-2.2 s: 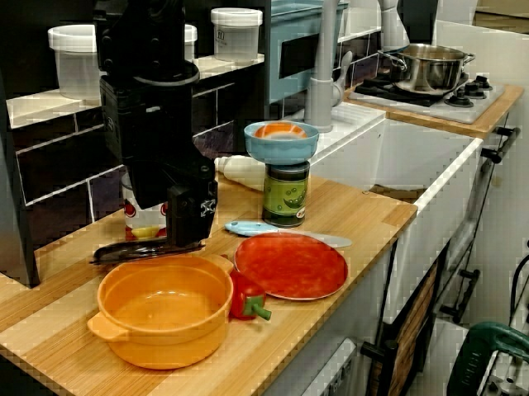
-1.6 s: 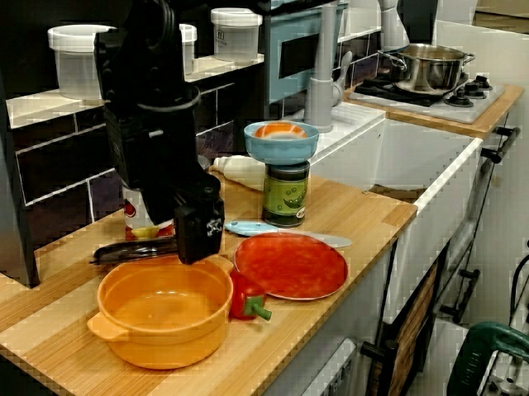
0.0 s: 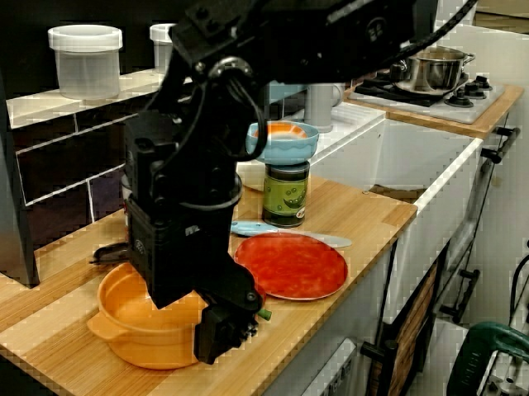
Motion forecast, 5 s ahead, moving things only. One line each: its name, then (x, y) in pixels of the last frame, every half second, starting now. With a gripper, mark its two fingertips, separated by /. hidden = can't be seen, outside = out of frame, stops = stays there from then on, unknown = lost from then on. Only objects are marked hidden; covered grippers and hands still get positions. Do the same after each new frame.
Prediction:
orange pot: (163, 309) (155, 307) (148, 305) (134, 292) (117, 272) (103, 251) (105, 229) (144, 187) (182, 164) (217, 144) (253, 125)
dark glass lid with yellow knob: (148, 249) (144, 247) (140, 246) hidden hidden hidden (96, 265) stops
black robot gripper: (212, 360)/(164, 307) (201, 362)/(162, 317) (190, 365)/(161, 326) (174, 355)/(152, 323) (155, 337)/(138, 311) (141, 318)/(127, 298) (145, 296)/(132, 276) (179, 251)/(168, 233) (213, 221)/(202, 205) (245, 197)/(235, 182) (276, 172)/(268, 160)

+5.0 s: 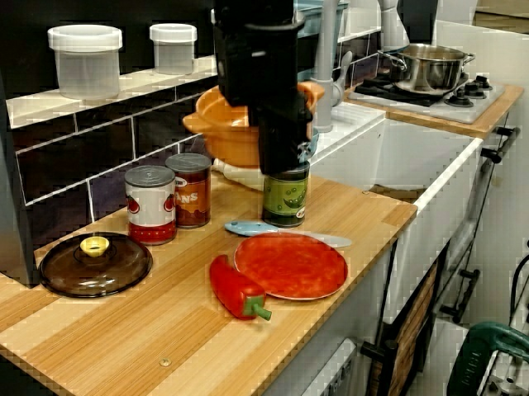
orange pot: (253, 125) (280, 115) (308, 106) (340, 96) (372, 86) (383, 82) (380, 81) (378, 84) (372, 97) (367, 111) (370, 123)
black robot gripper: (276, 172)/(268, 160) (301, 163)/(293, 151) (326, 154)/(319, 143) (355, 142)/(349, 131) (384, 130)/(378, 119) (390, 124)/(387, 113) (382, 122)/(381, 111) (374, 123)/(375, 112) (367, 137)/(368, 125) (359, 151)/(362, 138) (362, 163)/(365, 151)

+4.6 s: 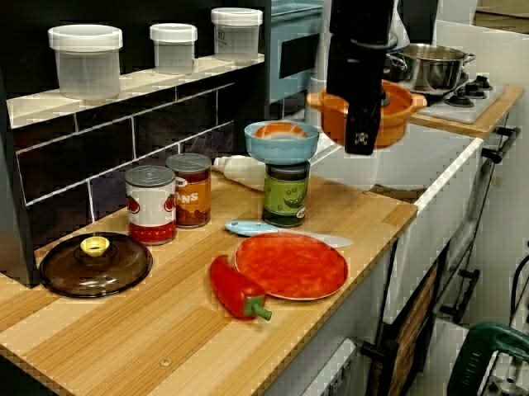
orange pot: (366, 114) (371, 126) (374, 139) (377, 153) (380, 167) (376, 180) (372, 188) (371, 189) stops
black robot gripper: (358, 153)/(360, 141) (363, 166)/(365, 154) (366, 179)/(369, 167) (369, 193)/(372, 180) (373, 206)/(375, 193) (369, 218)/(372, 202) (366, 221)/(369, 202) (366, 209)/(366, 188) (365, 198)/(363, 174) (365, 187)/(359, 161) (364, 176)/(356, 147)

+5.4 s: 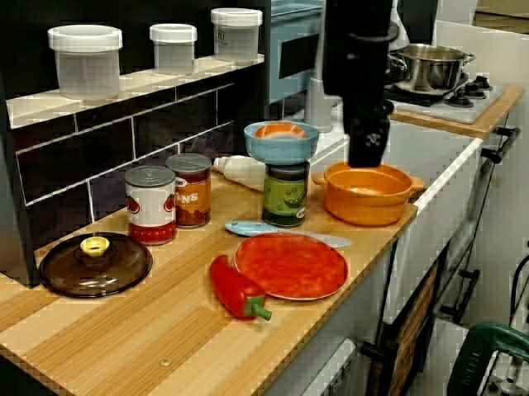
black robot gripper: (364, 167)/(354, 136) (345, 151)/(333, 122) (327, 135)/(312, 108) (312, 123)/(295, 98) (307, 128)/(291, 103) (302, 133)/(287, 107) (296, 137)/(282, 111) (292, 143)/(278, 118) (291, 146)/(278, 122) (291, 149)/(278, 125) (292, 151)/(279, 129)

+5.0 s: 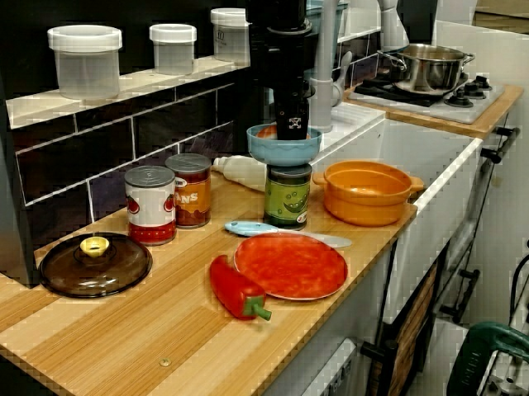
light blue bowl: (284, 144) (278, 155) (272, 166) (267, 176) (269, 177) (273, 176) (272, 176) (271, 176) stops
toy salmon sushi: (283, 135) (265, 150) (247, 165) (229, 180) (226, 183) (226, 183) (226, 183) (226, 183) (226, 183) (226, 183) hidden
black robot gripper: (292, 151)/(279, 129) (291, 140)/(278, 119) (291, 129)/(276, 109) (290, 119)/(275, 99) (289, 128)/(268, 107) (286, 143)/(259, 120) (272, 159)/(246, 133) (257, 174)/(233, 146) (249, 198)/(226, 167) (243, 226)/(222, 192) (241, 258)/(222, 218)

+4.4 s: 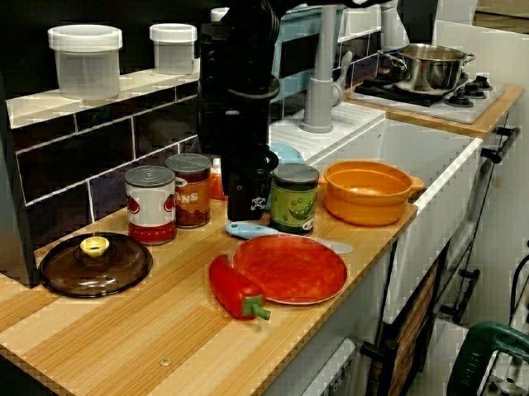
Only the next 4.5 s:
red plate: (289, 269) (289, 269) (289, 269) (289, 269) (289, 268) (289, 267) (289, 266) (287, 269) (284, 274) (282, 279)
red chili pepper: (237, 289) (237, 289) (237, 289) (237, 289) (236, 290) (233, 292) (230, 294) (225, 292) (220, 287) (215, 283)
black robot gripper: (243, 219)/(222, 186) (241, 251)/(222, 213) (233, 270)/(227, 228) (217, 267)/(239, 226) (207, 275)/(247, 235) (210, 299)/(250, 259) (212, 323)/(253, 283) (211, 329)/(248, 291) (208, 323)/(239, 288) (206, 318)/(232, 286)

